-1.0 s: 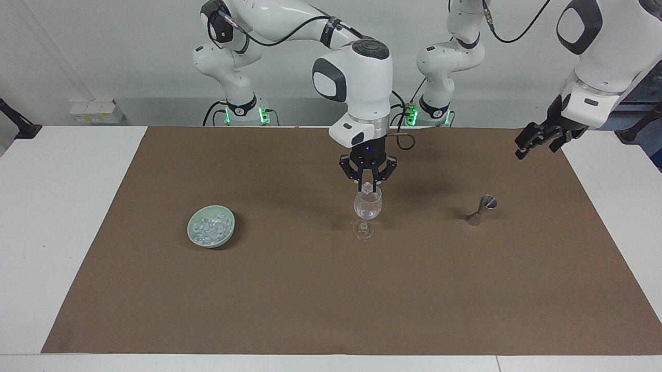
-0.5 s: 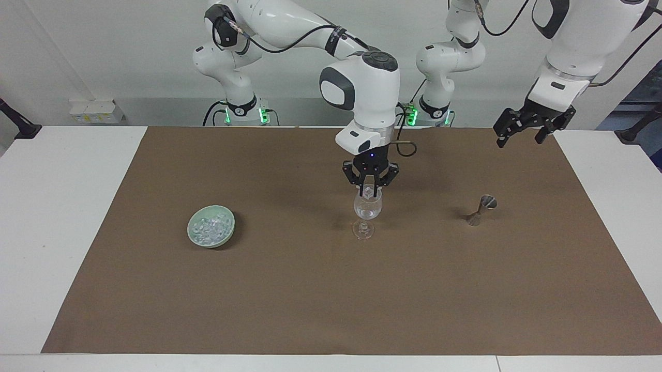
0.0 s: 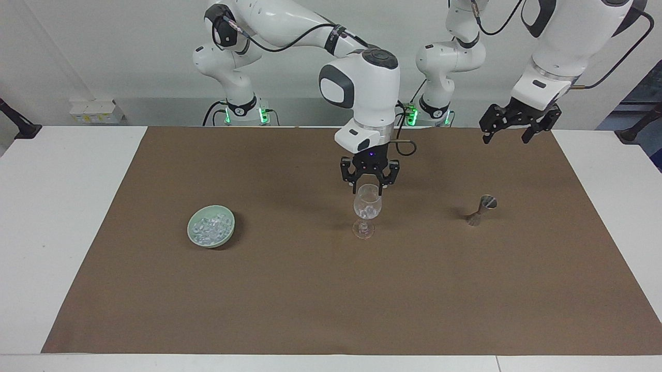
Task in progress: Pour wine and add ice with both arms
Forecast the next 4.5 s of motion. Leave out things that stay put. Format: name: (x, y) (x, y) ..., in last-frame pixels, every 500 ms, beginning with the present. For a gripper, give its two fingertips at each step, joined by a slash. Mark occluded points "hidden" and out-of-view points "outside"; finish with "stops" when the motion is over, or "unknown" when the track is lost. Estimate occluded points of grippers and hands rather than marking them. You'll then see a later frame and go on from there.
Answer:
robot's left gripper: (487, 141)/(523, 140) (496, 138)/(531, 138) (486, 130)/(520, 129) (487, 128)/(521, 128) (495, 119)/(530, 119) (496, 119)/(531, 121) (497, 120)/(532, 122) (503, 117)/(538, 119) stops
robot's right gripper: (355, 192)/(378, 194) (352, 190)/(377, 192) (336, 162)/(371, 165) (286, 128)/(323, 132) (251, 121)/(287, 128) (217, 111)/(252, 118) (188, 111)/(224, 118) (154, 115)/(192, 118) stops

